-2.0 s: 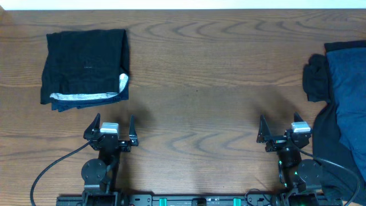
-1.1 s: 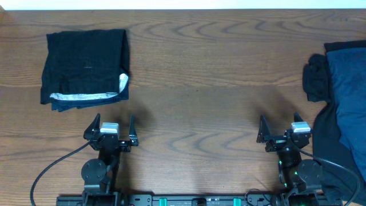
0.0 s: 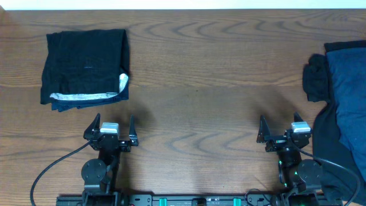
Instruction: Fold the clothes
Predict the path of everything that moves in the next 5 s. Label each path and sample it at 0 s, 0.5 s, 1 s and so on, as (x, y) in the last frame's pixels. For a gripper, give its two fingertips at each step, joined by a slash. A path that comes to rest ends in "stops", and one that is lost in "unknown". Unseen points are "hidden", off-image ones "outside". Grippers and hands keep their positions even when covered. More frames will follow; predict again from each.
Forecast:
robot's right gripper: (262, 116)/(293, 113) (262, 116)/(293, 113) (263, 115)/(294, 113) (276, 109)/(311, 109) (290, 54)/(327, 58) (332, 27)/outside (343, 47)/(363, 50) (329, 56)/(347, 57) (326, 60)/(343, 61) (324, 57)/(342, 58) (326, 52)/(343, 55)

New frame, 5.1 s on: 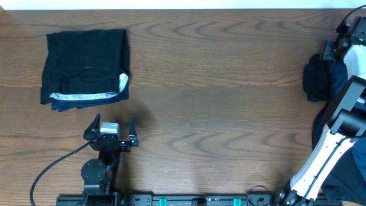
robot's right gripper: (326, 52)/(343, 55) (330, 54)/(347, 57) (328, 56)/(346, 58) (333, 57)/(342, 57) (343, 53)/(343, 53) (346, 54)/(351, 55) (337, 52)/(351, 55) (327, 56)/(342, 58) (336, 58)/(336, 58) (351, 49)/(351, 49) (343, 42)/(343, 42)

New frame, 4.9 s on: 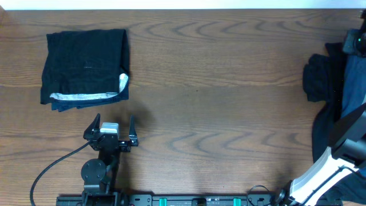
blue shorts: (357, 103) (324, 97) (280, 105) (259, 105) (241, 109) (228, 108) stops
black t-shirt: (340, 118) (339, 117) (332, 114) (332, 114) (332, 114) (332, 114) (332, 114) (332, 114) (333, 114) (336, 116) (337, 116)
robot's right gripper: (352, 44)/(352, 44) (276, 41)/(276, 41) (205, 74)/(205, 74) (181, 97)/(181, 97) (164, 108)/(164, 108) (177, 95)/(187, 89) (269, 64)/(269, 64) (292, 70)/(292, 70) (295, 78)/(295, 78) (328, 83)/(331, 84) (320, 71)/(326, 76)

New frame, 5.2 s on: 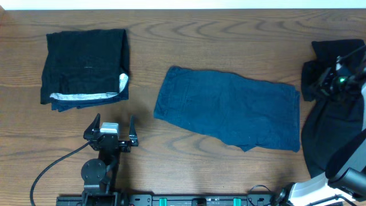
blue shorts: (228, 108) (228, 108) (228, 108) (227, 106) (224, 101) (217, 99) (215, 98) stops
robot's right gripper: (308, 89)/(310, 90) (278, 117)/(278, 117) (259, 131)/(259, 131) (255, 130)/(255, 130) (244, 116)/(244, 116) (232, 113)/(232, 113) (234, 106)/(234, 106) (249, 114)/(249, 114) (250, 125)/(250, 125) (250, 128)/(250, 128) (249, 124)/(249, 124)

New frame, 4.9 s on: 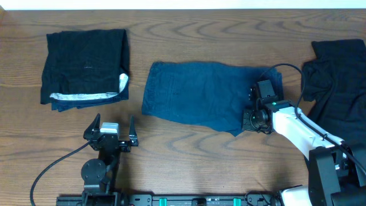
robot's right gripper: (249, 124)/(249, 124) (257, 103)/(259, 103) (286, 64)/(294, 65) (277, 67)/(287, 67) (267, 69)/(276, 67) (268, 70)/(273, 69) (271, 69)/(272, 69) (274, 64)/(274, 64) (273, 63)/(273, 63) (262, 82)/(262, 82) (252, 88)/(252, 88)

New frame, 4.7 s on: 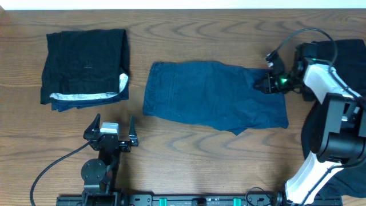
robot's left gripper: (100, 114)/(131, 116) (100, 114)/(131, 116) (100, 114)/(131, 116) (100, 114)/(131, 116) (100, 114)/(131, 116) (100, 114)/(131, 116) (111, 114)/(141, 120) (108, 85)/(139, 89) (132, 60)/(151, 59) (150, 66)/(165, 62) (146, 62)/(163, 58)
robot's right gripper: (254, 86)/(254, 86) (252, 88)/(252, 88) (252, 86)/(253, 85) (251, 84)/(254, 83) (253, 87)/(253, 87) (260, 78)/(260, 78) (257, 83)/(257, 83) stops

